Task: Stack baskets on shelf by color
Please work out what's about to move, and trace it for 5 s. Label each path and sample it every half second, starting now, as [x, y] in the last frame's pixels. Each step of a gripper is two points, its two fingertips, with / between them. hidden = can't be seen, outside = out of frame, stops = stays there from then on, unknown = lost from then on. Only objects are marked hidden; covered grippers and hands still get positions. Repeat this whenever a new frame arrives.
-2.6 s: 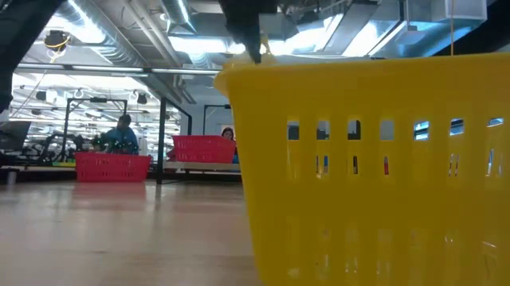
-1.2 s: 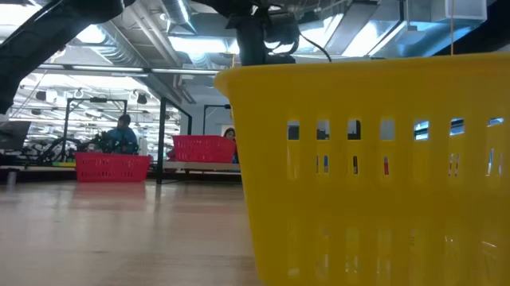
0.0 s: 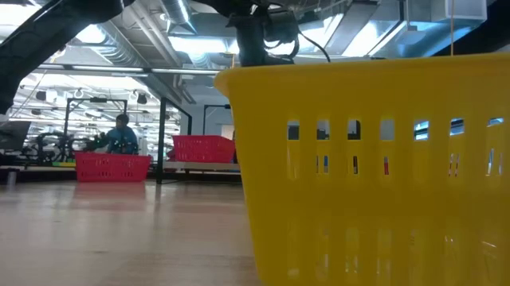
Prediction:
red plastic basket: [392, 173] [392, 173] [392, 173] [392, 173] [392, 173] [392, 173] [392, 173] [392, 173] [391, 162] [382, 124] [366, 71]
robot's left gripper: [262, 116]/[263, 117] [266, 80]/[267, 80] [259, 30]/[261, 27] [260, 16]/[263, 12] [262, 11]/[264, 7] stops
robot's right gripper: outside outside/[354, 0] [400, 34]/[401, 37] [417, 108]/[422, 110] [402, 153]/[408, 153] [408, 166]/[413, 166] [404, 173]/[409, 173] [404, 173]/[409, 173] [420, 182]/[420, 182] [428, 128]/[428, 128] [403, 63]/[403, 63]

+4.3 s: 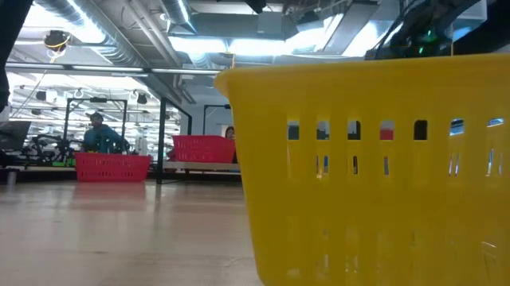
red plastic basket: [389, 145] [372, 92] [356, 39] [340, 37] [335, 46] [334, 48] [334, 49] [333, 49] [323, 54] [290, 68] [252, 81]
robot's left gripper: [263, 8]/[265, 4] [263, 8]/[265, 4] [255, 10]/[256, 6] outside [298, 18]/[294, 19] [304, 24]/[301, 26] [307, 42]/[303, 45] [309, 40]/[309, 40] [298, 46]/[298, 46] [262, 63]/[262, 63] [221, 70]/[221, 70]
robot's right gripper: [424, 155]/[424, 155] [417, 85]/[417, 85] [390, 48]/[390, 48] [381, 70]/[381, 70] [375, 70]/[375, 70] [375, 70]/[375, 70] [375, 70]/[375, 70] [373, 69]/[371, 69] [365, 67]/[356, 64] [358, 39]/[349, 35] outside

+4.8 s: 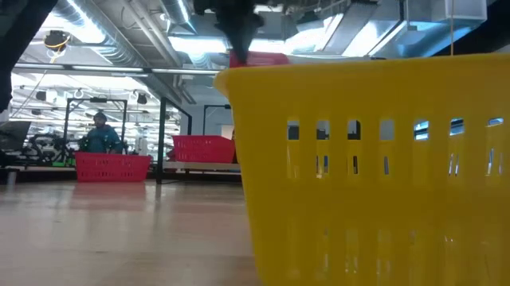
red plastic basket: [260, 75] [239, 89] [218, 102] [215, 119] [214, 132] [208, 146] stops
robot's left gripper: [243, 62]/[243, 62] [213, 75]/[213, 75] [203, 87]/[203, 87] [201, 111]/[201, 111] [211, 112]/[209, 112] [213, 99]/[211, 99] [231, 25]/[232, 21] outside outside outside outside
robot's right gripper: [349, 1]/outside outside outside outside outside outside outside outside [396, 30]/[387, 49] [377, 120]/[365, 129] [372, 166]/[360, 169]

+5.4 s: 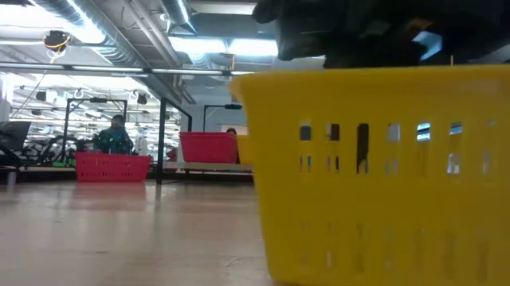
yellow plastic basket: [386, 176] [394, 179] [355, 140] [305, 92] [272, 69] [267, 87] [273, 109] [267, 119] [270, 123] [270, 140] [269, 144]
robot's left gripper: outside outside outside outside outside outside [204, 15]/[208, 15] [204, 21]/[207, 21] [203, 24]/[207, 24] [203, 25]/[206, 24] [177, 28]/[181, 27]
robot's right gripper: [339, 171]/[331, 171] [322, 182]/[319, 181] [302, 150]/[302, 150] [274, 69]/[274, 69] [274, 52]/[274, 52] [274, 75]/[274, 75] [272, 100]/[272, 100] [268, 109]/[268, 109] [271, 114]/[271, 114] [270, 116]/[270, 116] [277, 88]/[276, 90]

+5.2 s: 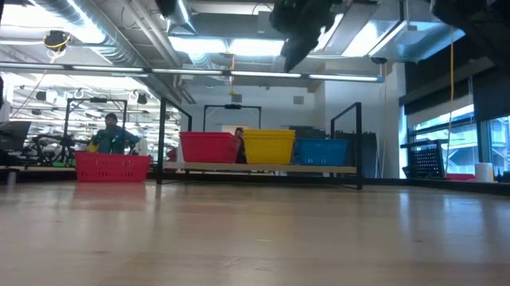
blue plastic basket: hidden hidden hidden hidden hidden hidden hidden [458, 95] [396, 56] [342, 41] [324, 59]
robot's left gripper: [169, 15]/[172, 12] outside outside outside outside outside outside outside outside outside outside
robot's right gripper: [288, 67]/[285, 70] outside outside outside outside outside outside outside [380, 104]/[380, 104] [332, 42]/[332, 42] [320, 67]/[320, 67]

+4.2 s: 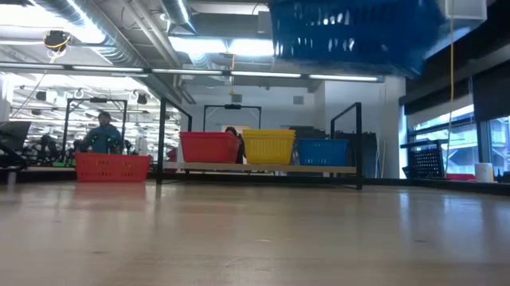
blue plastic basket: [354, 30] [335, 48] [316, 66] [313, 91] [314, 118] [316, 128] [318, 138] [312, 138] [313, 145] stops
robot's right gripper: [356, 73]/[356, 73] [323, 44]/[323, 44] [321, 78]/[321, 78] [315, 113]/[315, 113] [329, 123]/[329, 123] [328, 137]/[328, 137] [323, 137]/[328, 137] [324, 127]/[329, 127] [323, 104]/[327, 103] [319, 44]/[322, 46] outside

